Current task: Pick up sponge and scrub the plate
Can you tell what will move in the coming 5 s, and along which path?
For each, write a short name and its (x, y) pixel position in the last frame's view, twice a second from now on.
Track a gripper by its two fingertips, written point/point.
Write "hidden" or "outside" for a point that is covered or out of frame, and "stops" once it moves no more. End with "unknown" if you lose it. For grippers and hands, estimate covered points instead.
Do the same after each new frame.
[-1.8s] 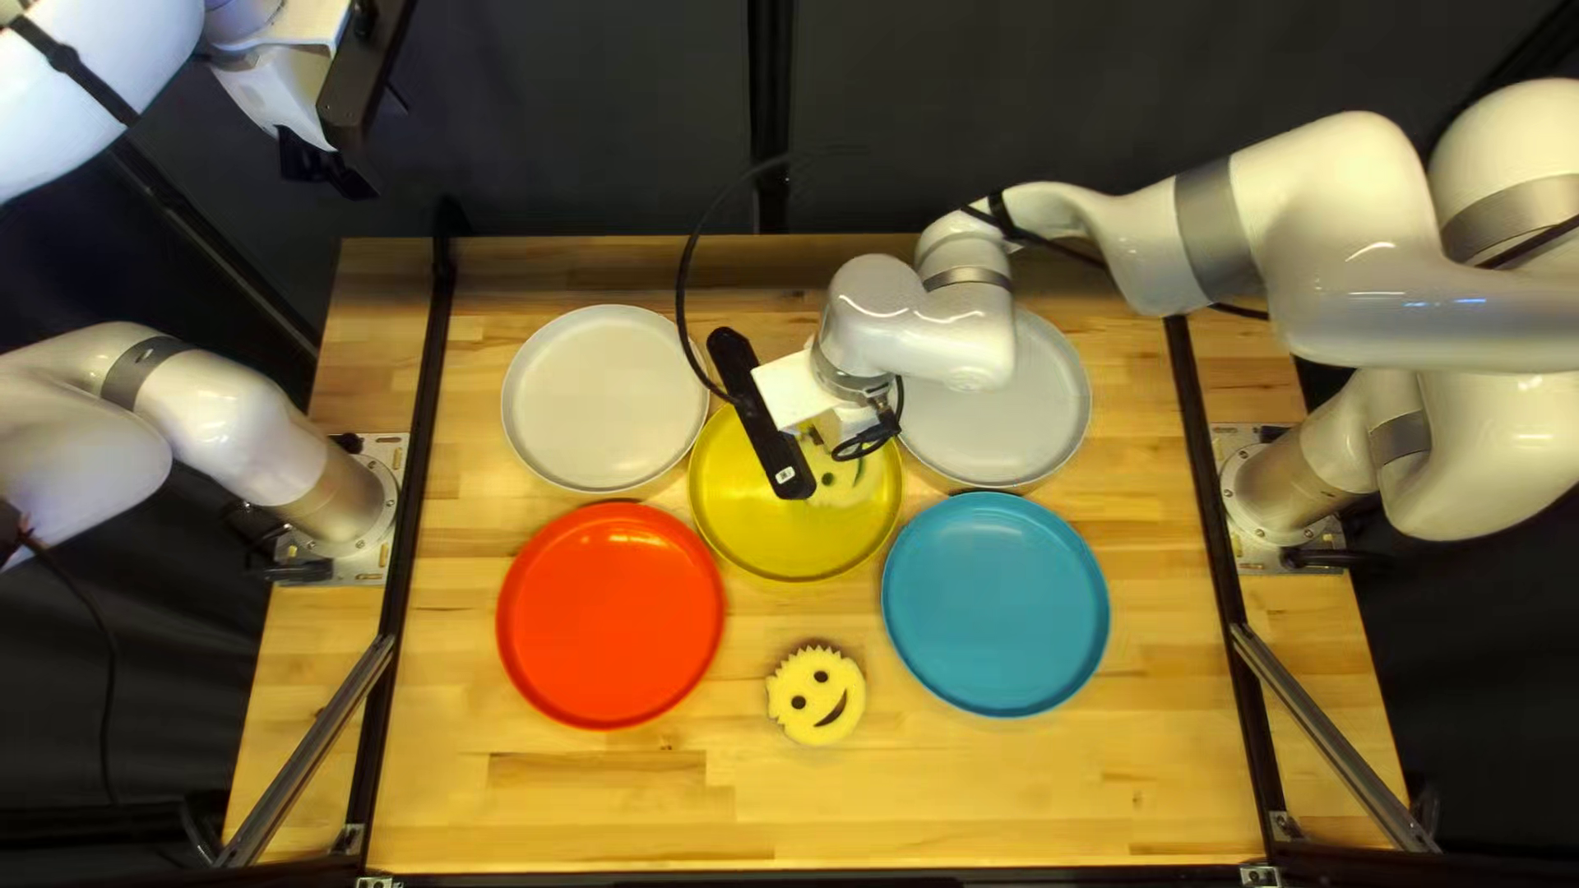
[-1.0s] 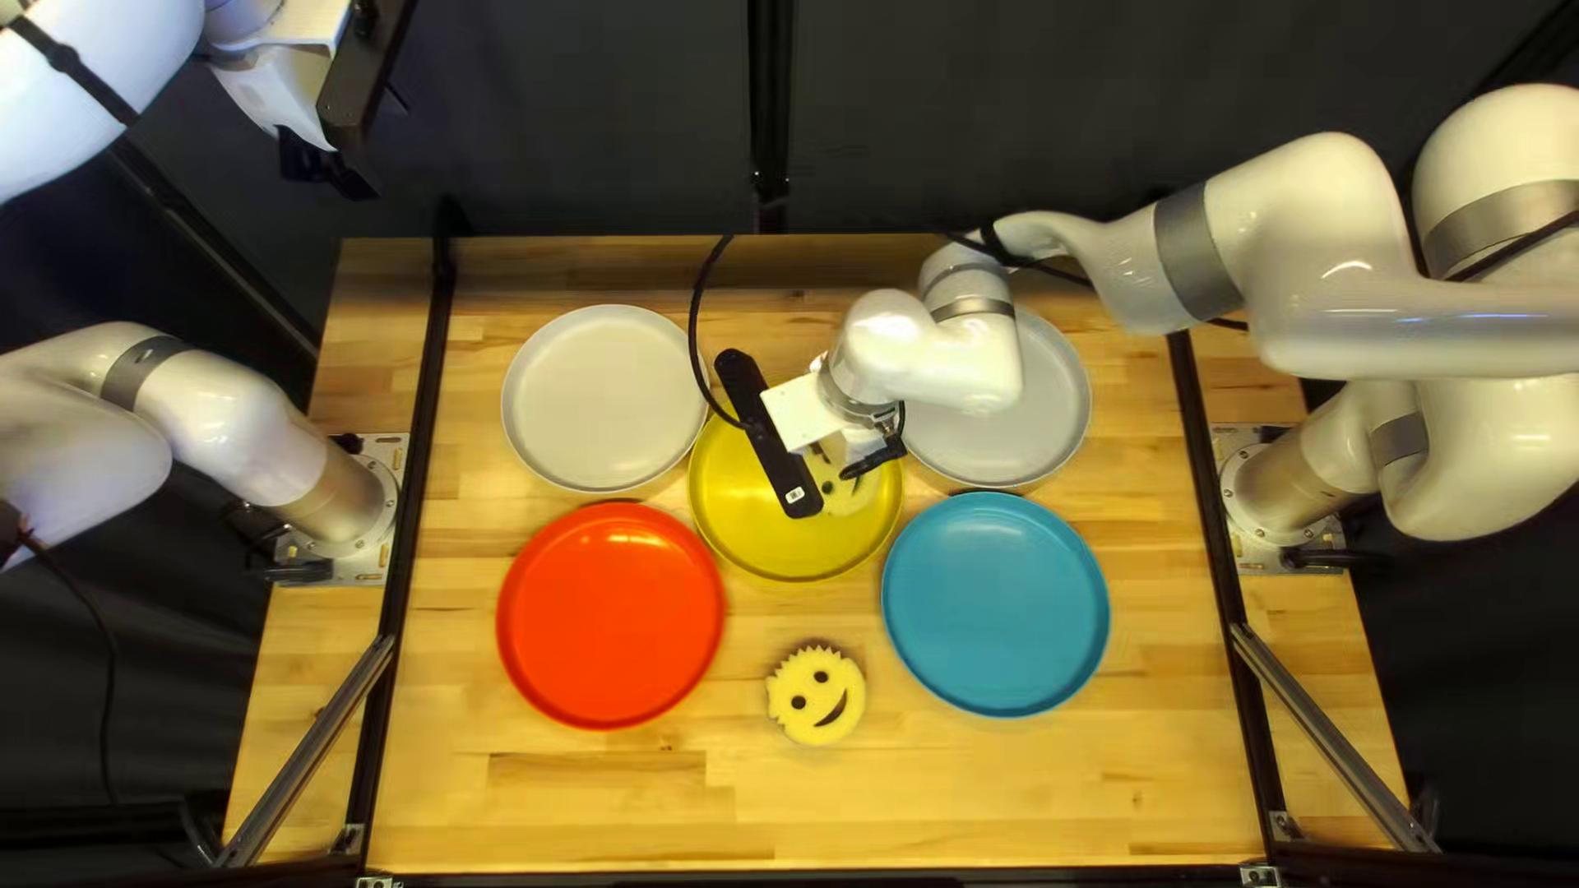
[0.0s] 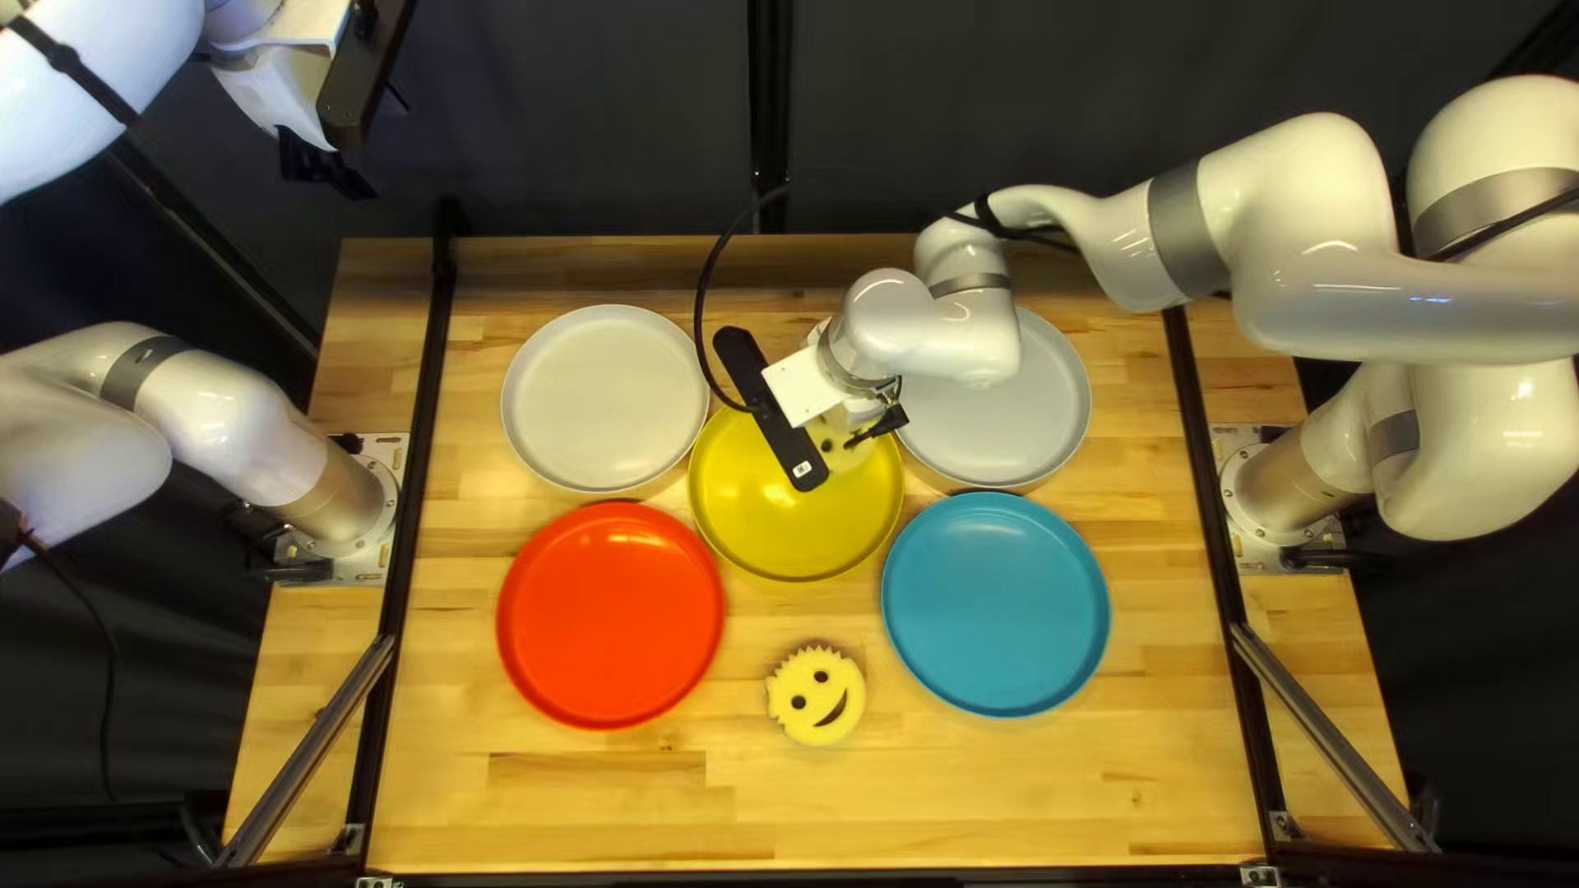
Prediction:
yellow and teal smiley sponge: (839, 442) (826, 447) (814, 452) (805, 461) (799, 473) (798, 502) (785, 477) (771, 455) (767, 477) (765, 476) (761, 444)
robot's right gripper: (823, 398)/(823, 398) (828, 451)/(828, 451) (801, 446)/(801, 446) (787, 392)/(787, 392) (777, 402)/(777, 402) (782, 458)/(782, 458) (761, 447)/(761, 447) (760, 402)/(760, 402) (748, 434)/(748, 434) (745, 464)/(745, 464) (743, 410)/(743, 410)

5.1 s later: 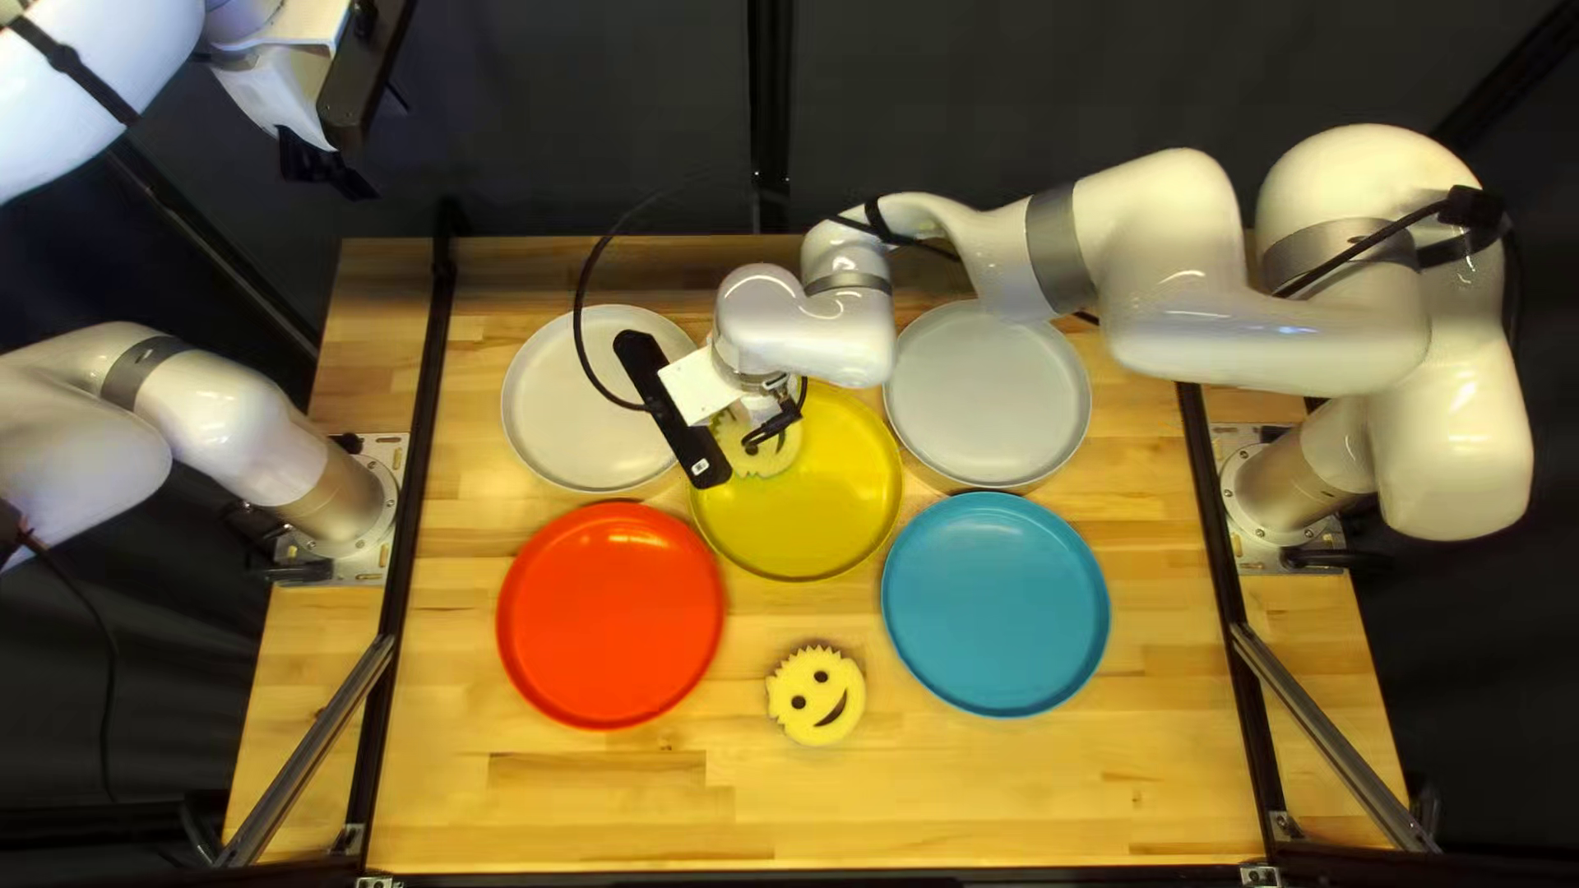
yellow and teal smiley sponge: (760, 439) (778, 473) (792, 494) (797, 458) (805, 398) (811, 335) (815, 309) stops
robot's right gripper: (746, 404)/(746, 404) (765, 421)/(765, 421) (777, 474)/(777, 474) (776, 424)/(776, 424) (790, 376)/(790, 376) (805, 286)/(805, 286) (833, 291)/(810, 225) (922, 255)/(907, 184) (1070, 188)/(1058, 116) (1219, 140)/(1210, 61) (1279, 124)/(1273, 40)

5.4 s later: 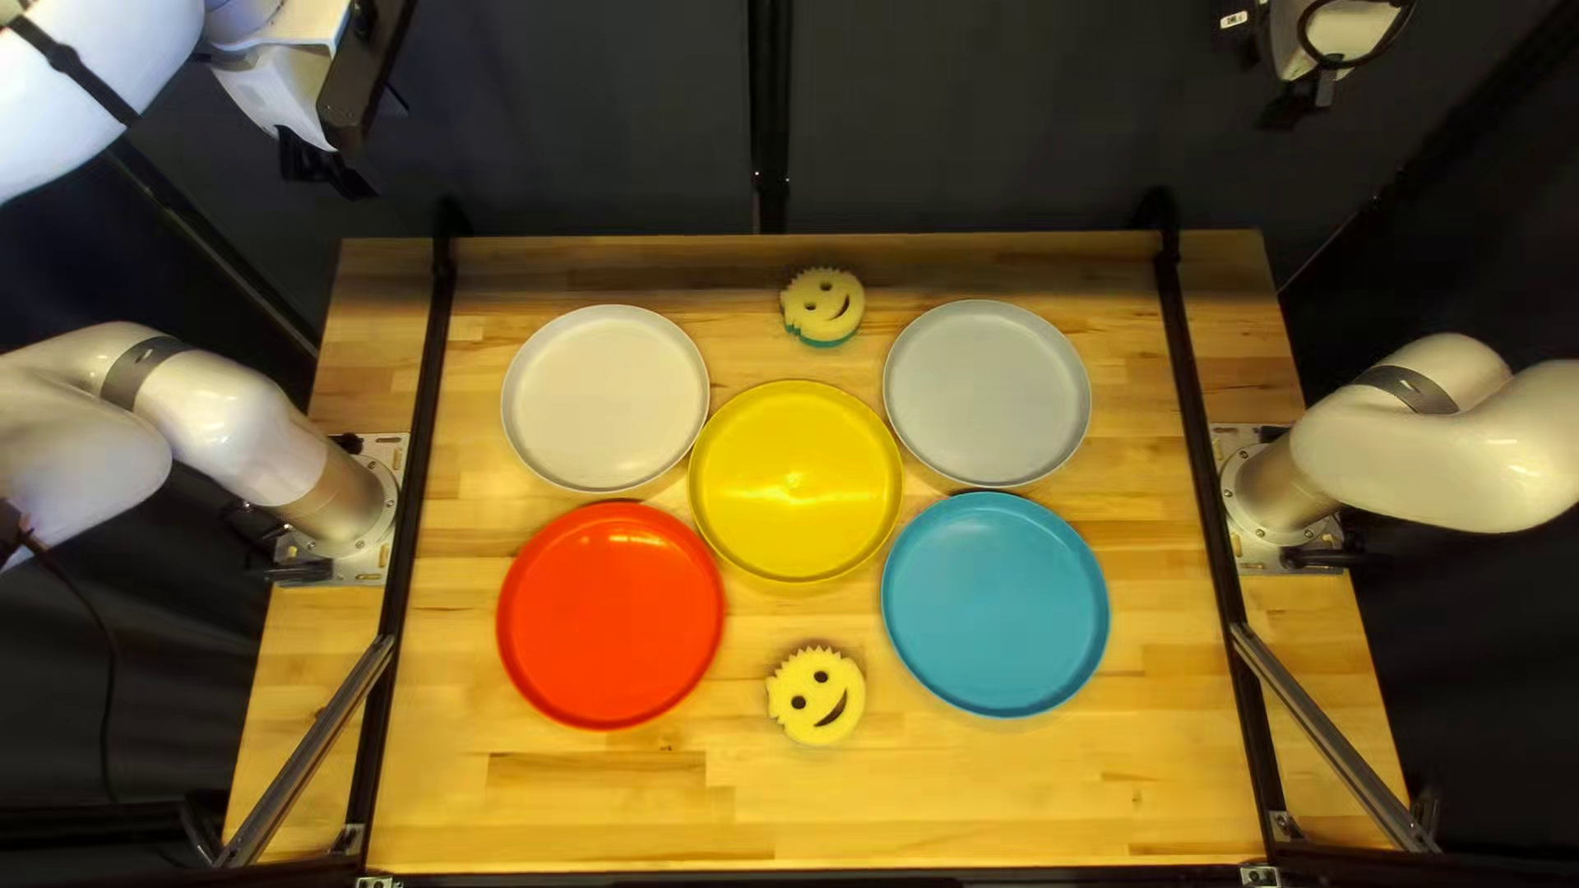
robot's left gripper: (389, 112)/(358, 192) (514, 240)/(480, 326) (683, 388)/(643, 471) (714, 425)/(674, 508) (786, 534)/(742, 620) (797, 561)/(752, 646) (824, 639)/(775, 724) (815, 695)/(765, 774) (809, 685)/(763, 760) (789, 721)/(789, 721) (789, 721)/(789, 721)

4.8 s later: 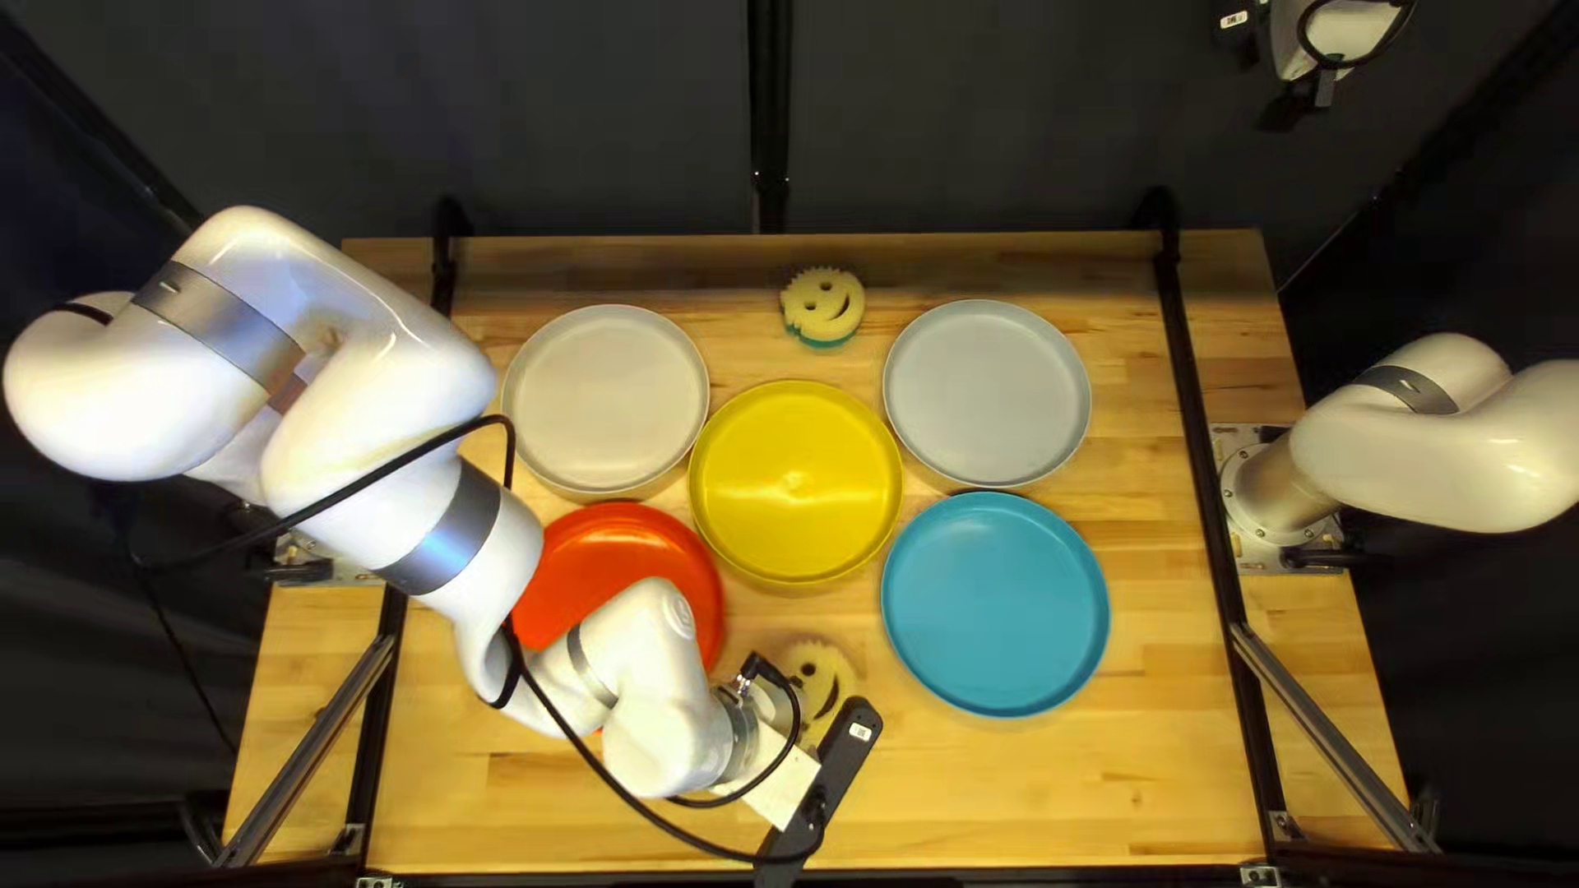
yellow smiley sponge: (809, 686) (804, 686) (769, 682) (712, 668) (688, 657) (683, 652) (656, 649) (638, 614) (631, 584) (631, 603) (621, 645)
robot's left gripper: (789, 721)/(789, 721) (786, 721)/(786, 721) (762, 714)/(762, 714) (684, 705)/(684, 705) (675, 688)/(675, 688) (668, 687)/(668, 687) (639, 679)/(639, 679) (639, 657)/(639, 657) (643, 598)/(643, 598) (639, 642)/(639, 642) (612, 685)/(612, 685)

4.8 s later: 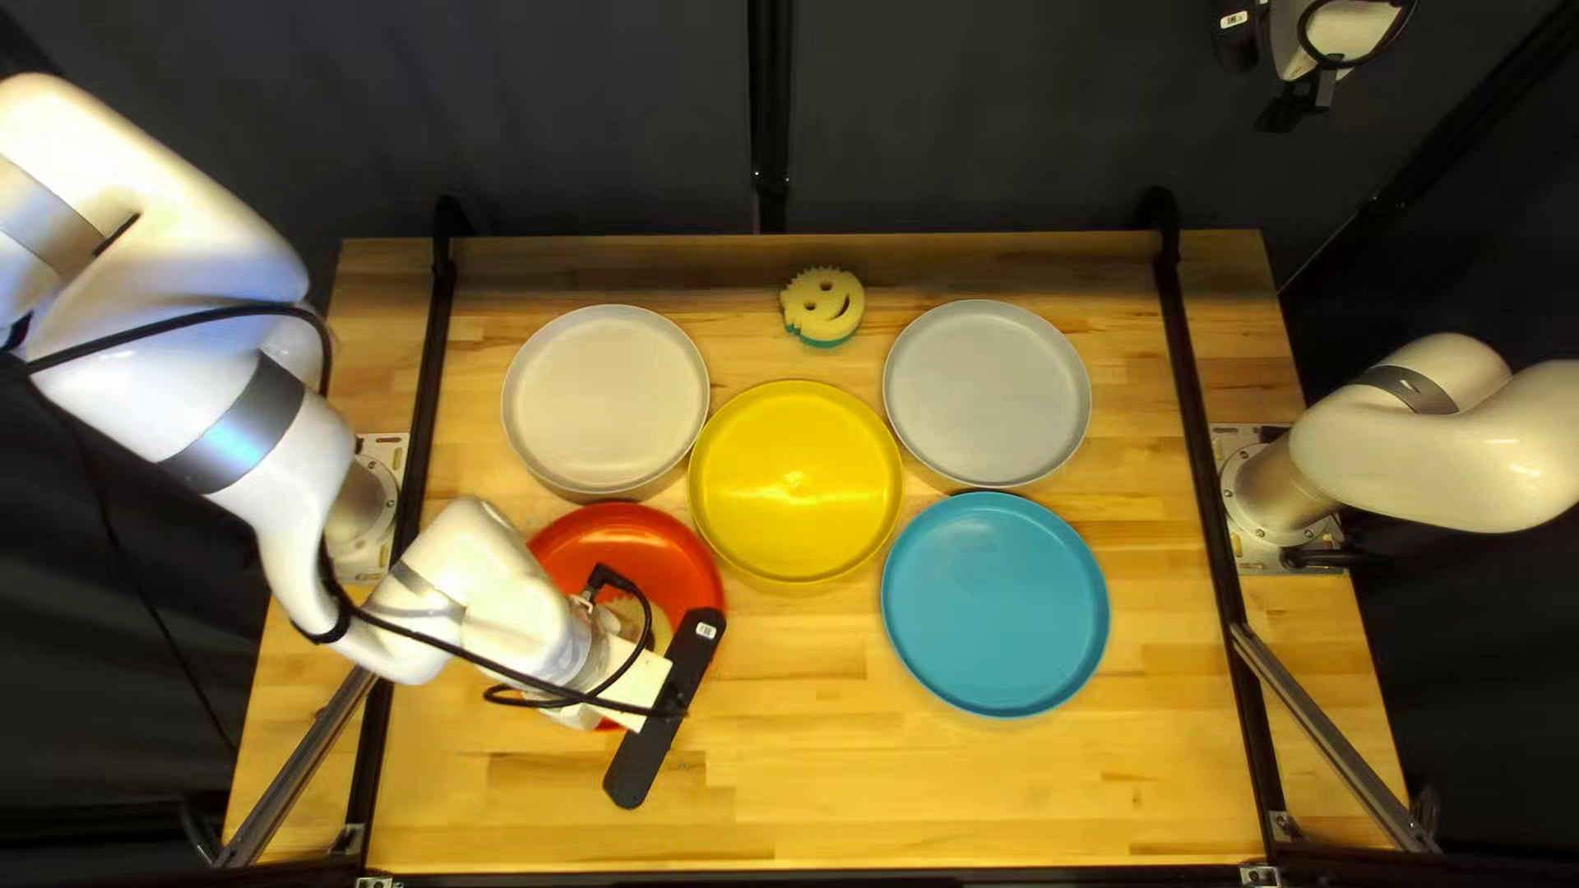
yellow smiley sponge: (619, 641) (620, 602) (612, 565) (598, 562) (583, 562) (568, 562) (565, 592) (564, 633) (562, 589) (582, 556) (604, 589)
robot's left gripper: (615, 678)/(615, 678) (615, 647)/(615, 647) (609, 598)/(609, 598) (597, 647)/(597, 647) (583, 675)/(583, 675) (566, 618)/(566, 618) (569, 635)/(569, 635) (568, 686)/(568, 686) (565, 634)/(565, 634) (585, 609)/(585, 609) (601, 677)/(601, 677)

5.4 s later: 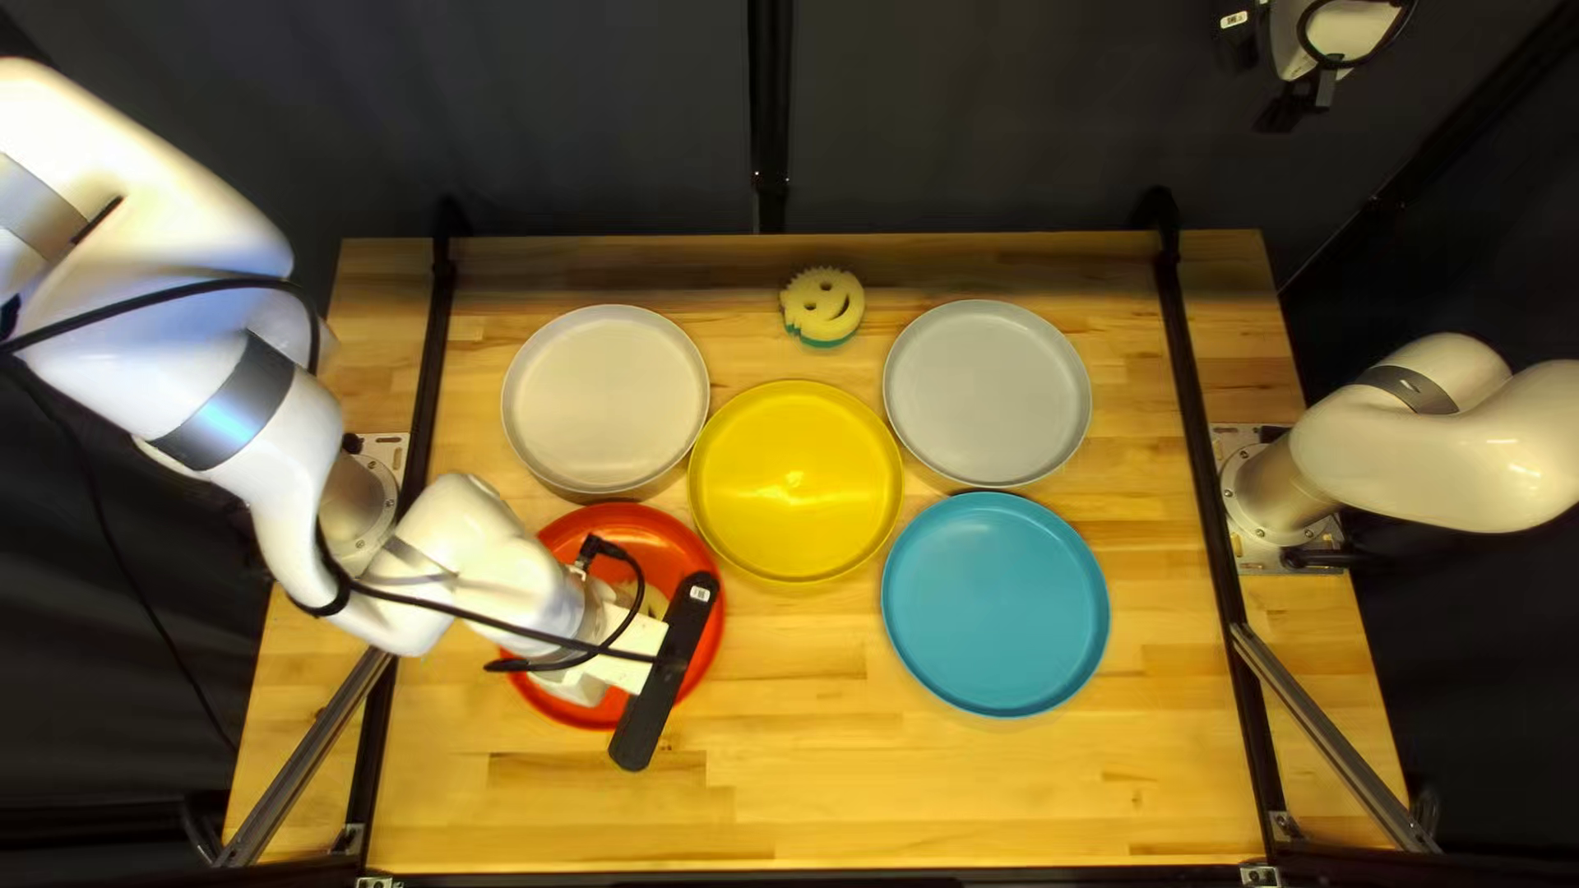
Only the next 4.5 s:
yellow smiley sponge: (619, 612) (617, 574) (600, 535) (591, 511) (581, 480) (571, 434) (591, 423) (610, 412) (635, 385) (623, 394)
robot's left gripper: (616, 664)/(616, 664) (624, 626)/(624, 626) (613, 587)/(613, 587) (612, 586)/(612, 586) (598, 526)/(598, 526) (592, 465)/(592, 465) (597, 458)/(597, 458) (608, 449)/(608, 449) (642, 404)/(642, 404) (628, 420)/(628, 420)

